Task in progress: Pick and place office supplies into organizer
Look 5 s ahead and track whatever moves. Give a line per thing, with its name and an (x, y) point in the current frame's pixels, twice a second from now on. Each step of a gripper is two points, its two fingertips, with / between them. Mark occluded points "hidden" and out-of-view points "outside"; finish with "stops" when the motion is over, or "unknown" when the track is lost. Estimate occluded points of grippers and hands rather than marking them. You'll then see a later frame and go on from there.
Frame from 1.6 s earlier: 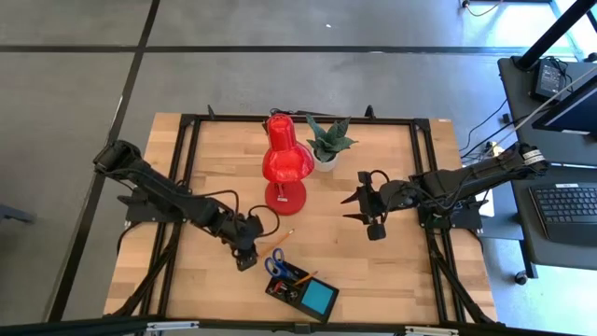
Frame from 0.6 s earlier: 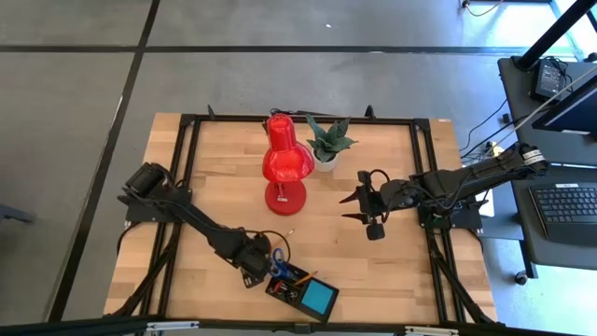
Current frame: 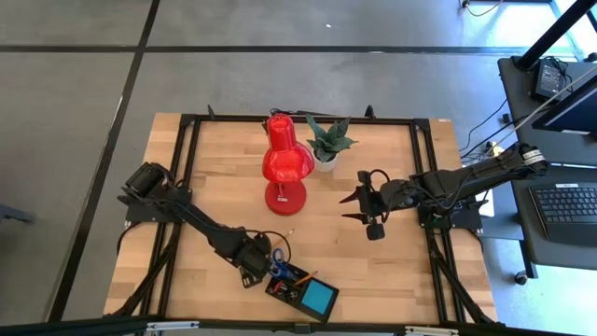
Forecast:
robot's left gripper: (251, 257)/(253, 266) (251, 255)/(252, 259) (252, 248)/(252, 248) (247, 242)/(247, 242) (246, 244)/(246, 244) (235, 241)/(235, 241) (251, 251)/(251, 251) (254, 245)/(256, 250) (253, 247)/(255, 256) stops

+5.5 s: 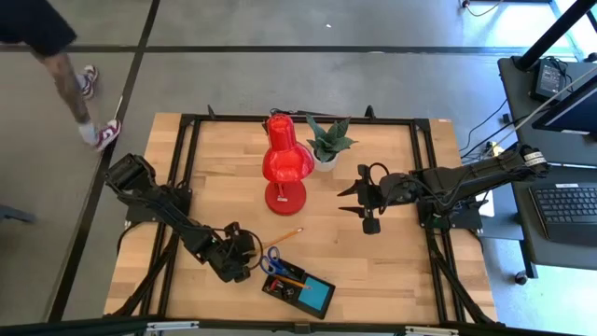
robot's left gripper: (251, 251)/(252, 257) (252, 250)/(252, 250) (256, 244)/(256, 244) (259, 240)/(259, 240) stops
robot's right gripper: (339, 209)/(338, 197) (339, 209)/(338, 197) (328, 222)/(327, 211) (339, 232)/(336, 222) (336, 240)/(332, 229) (316, 234)/(315, 223) (312, 231)/(312, 222) (307, 233)/(307, 224) (307, 231)/(307, 224) stops

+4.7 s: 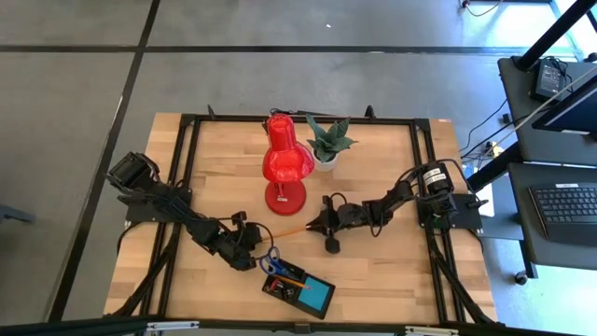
orange pencil: (287, 232) (286, 233) (296, 222) (305, 225) (312, 248) (310, 264) (303, 268) (297, 272) (290, 276) stops
robot's left gripper: (260, 240)/(260, 240) (260, 239)/(260, 242) (246, 231)/(247, 238) (245, 230)/(246, 238) (246, 228)/(247, 236) (247, 226)/(248, 233) stops
robot's right gripper: (307, 229)/(306, 226) (306, 229)/(306, 228) (312, 216)/(312, 215) (332, 216)/(332, 215) (338, 248)/(338, 246) (337, 257)/(337, 255) (333, 267)/(333, 265) (326, 268)/(325, 266) (319, 272)/(319, 271) (314, 276)/(314, 273) (315, 277)/(314, 272)

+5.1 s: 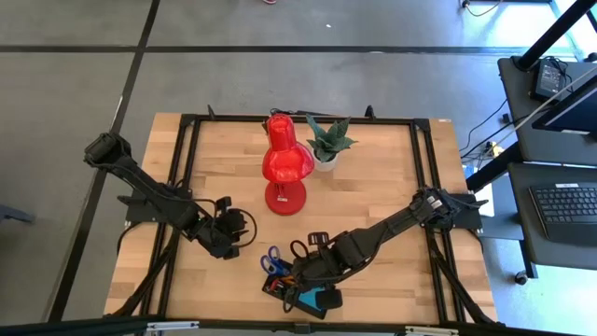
orange pencil: (289, 279) (290, 279) (290, 279) (290, 279) (290, 279) (290, 279) (290, 279) (295, 274) (298, 273) stops
black desk organizer with supplies: (298, 288) (298, 288) (298, 288) (298, 288) (298, 288) (298, 288) (298, 288) (301, 283) (303, 278) stops
robot's right gripper: (315, 278)/(314, 271) (321, 276)/(319, 264) (330, 251)/(328, 238) (327, 300)/(320, 289) (322, 307)/(320, 296) (325, 298)/(324, 288) (326, 293)/(326, 283) (328, 290)/(328, 280) (327, 281)/(328, 271) (326, 275)/(327, 265) (341, 258)/(340, 247)

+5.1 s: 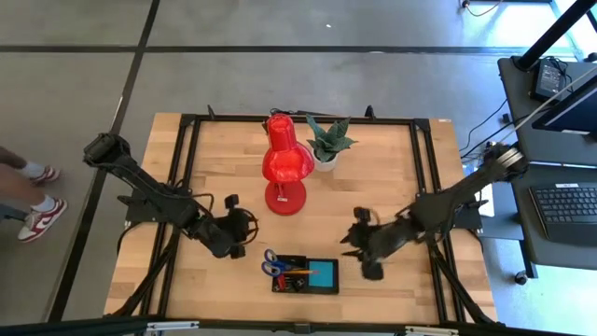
robot's left gripper: (258, 221)/(259, 228) (258, 205)/(257, 213) (237, 191)/(235, 199) (234, 189)/(232, 196) (236, 190)/(235, 197) (236, 185)/(236, 192) stops
robot's right gripper: (342, 255)/(341, 243) (361, 225)/(359, 214) (370, 213)/(368, 203) (378, 210)/(375, 200) (376, 206)/(374, 195) stops

